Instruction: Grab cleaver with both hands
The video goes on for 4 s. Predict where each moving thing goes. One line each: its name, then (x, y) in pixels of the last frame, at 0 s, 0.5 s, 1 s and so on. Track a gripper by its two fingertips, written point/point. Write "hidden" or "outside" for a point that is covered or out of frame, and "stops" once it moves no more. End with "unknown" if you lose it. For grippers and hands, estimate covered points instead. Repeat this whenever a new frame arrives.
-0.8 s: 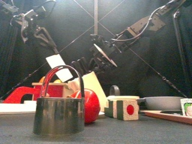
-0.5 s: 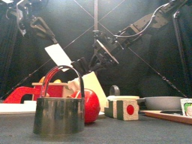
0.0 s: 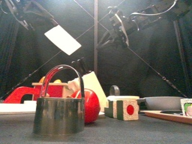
cleaver with black handle: (61, 37) (61, 51) (65, 39) (69, 27) (74, 15) (79, 10) (70, 46) (78, 67) (82, 68)
robot's left gripper: (54, 21)/(50, 15) (58, 25)/(53, 20) (65, 12)/(60, 6) (69, 11)/(68, 3) outside (63, 6)/(60, 0) (58, 33)/(53, 29) (68, 50)/(63, 47) (71, 47)/(67, 44)
robot's right gripper: (98, 42)/(99, 43) (106, 25)/(106, 27) (107, 29)/(108, 31) (111, 23)/(111, 25) (112, 24)/(112, 26) (115, 25)/(115, 27) (114, 26)/(114, 29) (103, 45)/(105, 55) (101, 59)/(105, 70)

